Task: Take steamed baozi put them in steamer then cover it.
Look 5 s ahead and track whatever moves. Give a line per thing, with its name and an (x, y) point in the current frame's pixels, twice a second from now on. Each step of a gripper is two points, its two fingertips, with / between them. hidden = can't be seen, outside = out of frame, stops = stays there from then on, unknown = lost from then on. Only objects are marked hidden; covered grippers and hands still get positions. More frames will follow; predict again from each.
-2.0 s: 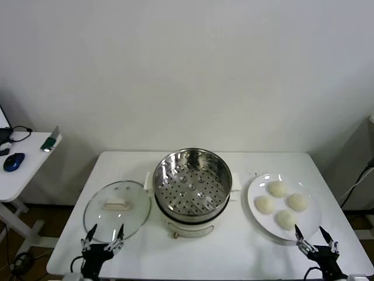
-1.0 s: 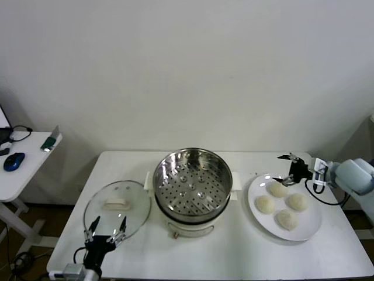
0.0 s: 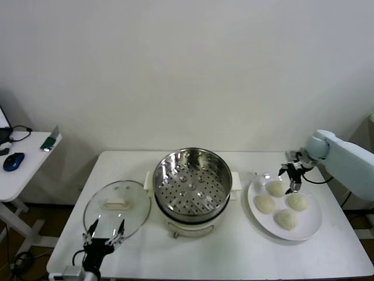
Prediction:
white baozi: (278, 188) (277, 188) (274, 182) (265, 158) (213, 145) (197, 165) (193, 169) stops
robot's left gripper: (97, 220)/(122, 220) (96, 220)/(121, 220) (96, 220)/(120, 219) (96, 218)/(121, 218) (95, 214)/(120, 214) (96, 215)/(121, 215) (97, 215)/(121, 215) (98, 214)/(123, 214) (100, 211)/(125, 212) (99, 211)/(124, 211) (97, 213)/(122, 213)
robot's right gripper: (277, 177)/(283, 195) (274, 179)/(279, 197) (272, 177)/(277, 193) (248, 142)/(259, 157) (196, 149)/(216, 157) (186, 166)/(205, 169) (183, 167)/(201, 171) (183, 160)/(204, 166) (234, 141)/(251, 158) (271, 174)/(279, 196) (267, 189)/(271, 210)

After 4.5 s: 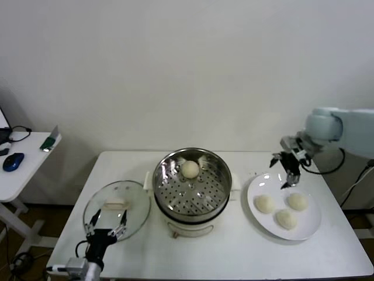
white baozi: (265, 204) (264, 204) (264, 204) (265, 199) (252, 155) (201, 157) (177, 177) (172, 183) stops
robot's right gripper: (271, 174)/(279, 196) (267, 189)/(271, 210) (264, 194)/(266, 213) (264, 187)/(266, 205) (241, 145)/(245, 163) (189, 155)/(192, 176) (173, 172)/(174, 191) (172, 175)/(174, 194) (184, 168)/(187, 191) (257, 165)/(261, 188) (289, 194)/(295, 218)

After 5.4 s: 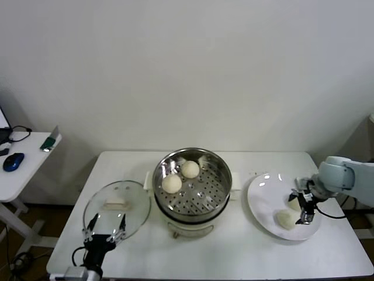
white baozi: (286, 219) (286, 219) (286, 217) (271, 187) (255, 156) (207, 173) (196, 198) (194, 201) stops
robot's right gripper: (288, 202)/(294, 224) (284, 206)/(290, 228) (283, 208)/(288, 228) (276, 195)/(286, 213) (237, 150)/(254, 164) (194, 176)/(216, 182) (184, 199)/(206, 201) (180, 204)/(205, 205) (213, 163)/(236, 174) (282, 163)/(296, 183) (294, 178)/(304, 198)

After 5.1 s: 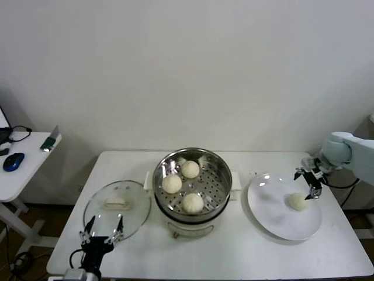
white baozi: (297, 202) (297, 202) (297, 201) (285, 183) (272, 162) (224, 156) (212, 179) (211, 182) (210, 185) stops
robot's left gripper: (94, 217)/(120, 216) (94, 217)/(120, 217) (94, 218)/(120, 217) (94, 217)/(120, 216) (94, 215)/(121, 215) (93, 214)/(120, 214) (93, 214)/(120, 214) (93, 213)/(120, 213) (93, 212)/(119, 212) (90, 206)/(117, 206) (87, 199)/(115, 202)
robot's right gripper: (294, 181)/(304, 201) (294, 189)/(302, 209) (294, 192)/(301, 210) (295, 189)/(301, 206) (266, 153)/(271, 171) (222, 151)/(226, 170) (211, 171)/(216, 190) (210, 176)/(215, 194) (208, 169)/(214, 191) (214, 132)/(210, 153) (253, 116)/(236, 130)

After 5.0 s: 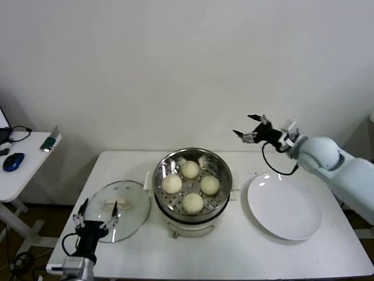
glass lid with white handle: (117, 211) (117, 211) (117, 211) (117, 211) (117, 211) (117, 211) (117, 211) (109, 199) (100, 187) (103, 173) (144, 168)
robot's left gripper: (87, 200)/(115, 202) (84, 195)/(113, 200) (83, 187)/(102, 198) (104, 198)/(112, 210) (110, 200)/(114, 212) (111, 191)/(115, 203) (112, 193)/(115, 201) (114, 196)/(114, 197) (98, 183)/(99, 184) (95, 154)/(96, 155) (135, 146)/(135, 148)
robot's right gripper: (251, 116)/(235, 130) (297, 147)/(276, 153) (311, 196)/(288, 198) (321, 203)/(296, 203) (325, 208)/(299, 208) (329, 212)/(302, 212) (331, 213)/(304, 212) (331, 214)/(304, 212) (332, 213)/(305, 212) (330, 212)/(303, 211) (329, 210)/(302, 210)

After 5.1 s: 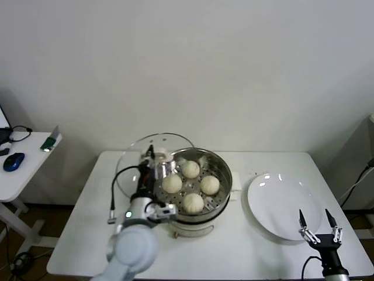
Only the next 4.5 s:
glass lid with white handle: (156, 167) (200, 174) (201, 181) (195, 181) stops
robot's left gripper: (148, 147)/(148, 148) (190, 155)/(190, 156) (197, 160)/(197, 161) (191, 161)/(191, 162) (191, 161)/(191, 163) (190, 162)/(190, 164) (188, 160)/(191, 171) (166, 159)/(180, 174) (112, 176)/(138, 184) (98, 193)/(124, 197)
robot's right gripper: (329, 210)/(302, 210) (331, 210)/(304, 210) (334, 211)/(307, 210) (336, 212)/(309, 211) (337, 213)/(310, 211) (336, 213)/(308, 211) (331, 212)/(304, 211) (328, 212)/(302, 209) (320, 212)/(294, 210) (317, 213)/(292, 211)

